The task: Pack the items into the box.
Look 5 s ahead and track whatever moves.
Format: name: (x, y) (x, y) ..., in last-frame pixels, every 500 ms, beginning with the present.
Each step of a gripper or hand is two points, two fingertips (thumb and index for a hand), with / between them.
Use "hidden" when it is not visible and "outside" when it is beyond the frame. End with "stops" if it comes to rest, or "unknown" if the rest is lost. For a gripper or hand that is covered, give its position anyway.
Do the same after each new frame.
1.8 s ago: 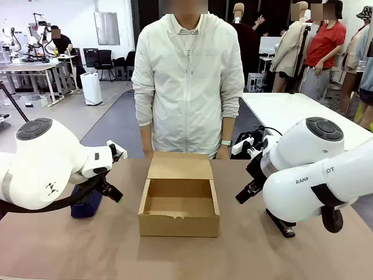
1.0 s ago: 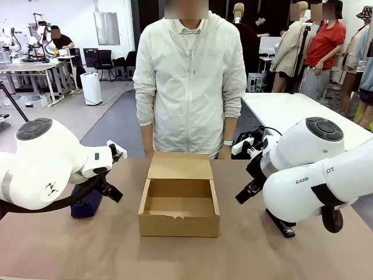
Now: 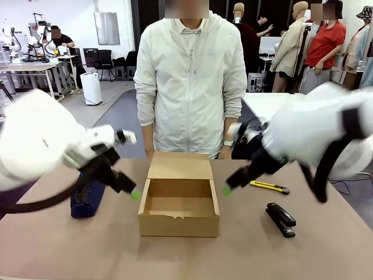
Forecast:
hand on the left: (153, 163)/(150, 169) (160, 157)/(156, 164) (161, 152)/(156, 160) (139, 150)/(128, 158) (118, 147)/(101, 157) (124, 147)/(110, 154) (138, 147)/(128, 152) (151, 147)/(146, 149) (153, 157)/(149, 161) (150, 160)/(147, 167) (146, 160)/(143, 167)
robot's left gripper: (137, 194)/(121, 187) (28, 102)/(31, 122) outside outside outside outside (63, 162)/(38, 162) (68, 166)/(44, 162) (78, 171)/(52, 169) (92, 178)/(68, 178) (99, 191)/(75, 191)
robot's right gripper: (242, 184)/(225, 189) (327, 129)/(319, 105) outside stops

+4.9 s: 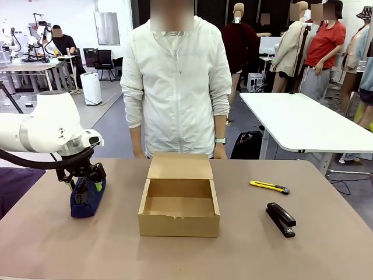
navy blue pencil case: (88, 192) (88, 192) (88, 192) (89, 192) (82, 170) (83, 154) (106, 155) (130, 159) (154, 163) (178, 175) (184, 190)
hand on the left: (145, 160)/(142, 167) (152, 161)/(148, 167) (158, 161)/(155, 167) (165, 161)/(161, 167) (155, 163)/(152, 169) (153, 163)/(149, 169) stops
hand on the right: (214, 161)/(217, 168) (218, 162)/(221, 169) (222, 164)/(225, 171) (226, 165)/(228, 172) (219, 165)/(221, 172) (219, 165)/(222, 172) (219, 164)/(221, 171) (220, 164)/(223, 171) (221, 164)/(224, 171) stops
robot's left gripper: (99, 190)/(75, 190) (97, 188)/(73, 188) (89, 191)/(76, 191) (85, 192)/(83, 192) (79, 171)/(76, 171) (71, 156)/(69, 156) (104, 153)/(103, 152) (144, 158)/(144, 157) (148, 159)/(148, 158) (175, 169)/(176, 167) (177, 182)/(178, 181)

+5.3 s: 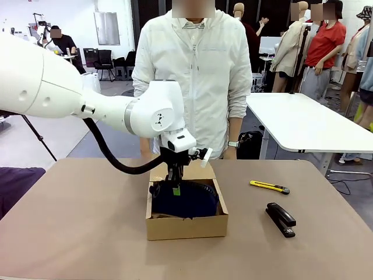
navy blue pencil case: (185, 199) (183, 207) stops
hand on the right: (223, 163)/(226, 170) (223, 163)/(226, 170) (223, 163)/(226, 170) (222, 163)/(225, 170) (223, 163)/(226, 170) (220, 163)/(223, 170) (218, 162)/(221, 169) (219, 162)/(222, 169) (227, 164)/(233, 172) (244, 171)/(257, 182) (253, 178)/(271, 191)
robot's left gripper: (179, 192)/(180, 191) (178, 203)/(179, 201) (179, 204)/(181, 199) (175, 202)/(180, 189) (159, 176)/(164, 159) (26, 161)/(29, 157) (12, 156)/outside (26, 150)/(8, 168) stops

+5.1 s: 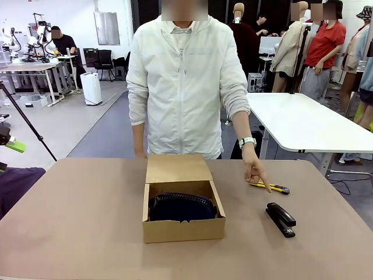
black stapler: (281, 219) (281, 219) (281, 219) (281, 219) (281, 219) (281, 219) (281, 219) (280, 219) (278, 215) (279, 206) (288, 193)
hand on the left: (146, 160)/(143, 167) (142, 160)/(139, 167) (146, 161)/(142, 167) (152, 161)/(148, 168) (160, 161)/(156, 167) (165, 160)/(162, 167) (159, 162)/(156, 168) (153, 164)/(150, 170) stops
hand on the right: (252, 180)/(271, 193) (247, 177)/(267, 190) (238, 168)/(253, 178) (225, 153)/(229, 159) (222, 152)/(222, 157) (228, 164)/(231, 171) (222, 166)/(225, 173) stops
robot's right gripper: outside (372, 160)/(360, 134) (302, 169)/(278, 168) (301, 172)/(277, 175) (303, 200)/(277, 205) (294, 219)/(269, 224) (293, 226)/(269, 231) (285, 223)/(272, 226) (278, 223)/(277, 224) (278, 214)/(278, 214) (282, 200)/(282, 200)

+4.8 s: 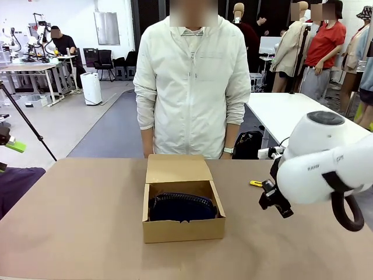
black stapler: (278, 198) (304, 184) (298, 187) (202, 171) (168, 170) (181, 176) (185, 185) (184, 187) hidden hidden hidden
hand on the right: (219, 167)/(222, 174) (220, 168)/(223, 175) (220, 168)/(223, 175) (219, 167)/(222, 174) (217, 167)/(220, 174) (216, 166)/(219, 173) (216, 166)/(218, 173) (215, 166)/(218, 173) stops
robot's right gripper: (276, 207)/(276, 207) (300, 196)/(300, 196) (291, 197)/(291, 197) (203, 183)/(203, 183) (172, 181)/(172, 181) (184, 187)/(184, 187) (188, 197)/(188, 197) (188, 193)/(188, 197) (189, 187)/(188, 197) (190, 183)/(188, 196) (204, 158)/(197, 166)

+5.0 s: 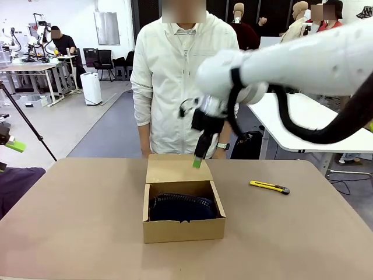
hand on the left: (151, 162)/(147, 168) (151, 162)/(147, 168) (150, 162)/(147, 168) (156, 142)/(152, 148) (145, 37)/(140, 35) (169, 129)/(163, 137) (175, 161)/(167, 172) (173, 147)/(168, 157) (167, 143)/(164, 153) (159, 156)/(155, 164) (153, 161)/(150, 168)
hand on the right: (212, 164)/(215, 171) (212, 164)/(215, 171) (213, 164)/(216, 171) (213, 145)/(216, 151) (224, 40)/(228, 36) (196, 132)/(211, 141) (185, 164)/(198, 175) (182, 147)/(187, 157) (193, 144)/(195, 154) (213, 161)/(216, 168) (216, 163)/(219, 170)
robot's left gripper: (23, 150)/(5, 168) (23, 150)/(5, 167) (23, 150)/(5, 167) (23, 150)/(5, 167) (23, 150)/(5, 167) (23, 150)/(5, 167) (24, 150)/(6, 167) (80, 148)/(62, 164) (95, 155)/(78, 172) (102, 152)/(86, 168) (143, 165)/(133, 182)
robot's right gripper: (204, 158)/(197, 166) (269, 135)/(258, 123) (321, 158)/(317, 133) (315, 155)/(309, 132) (316, 155)/(309, 133) (316, 155)/(309, 133) (315, 156)/(309, 133) (259, 165)/(247, 148) (238, 174)/(223, 160) (235, 174)/(221, 161) (218, 178)/(206, 165)

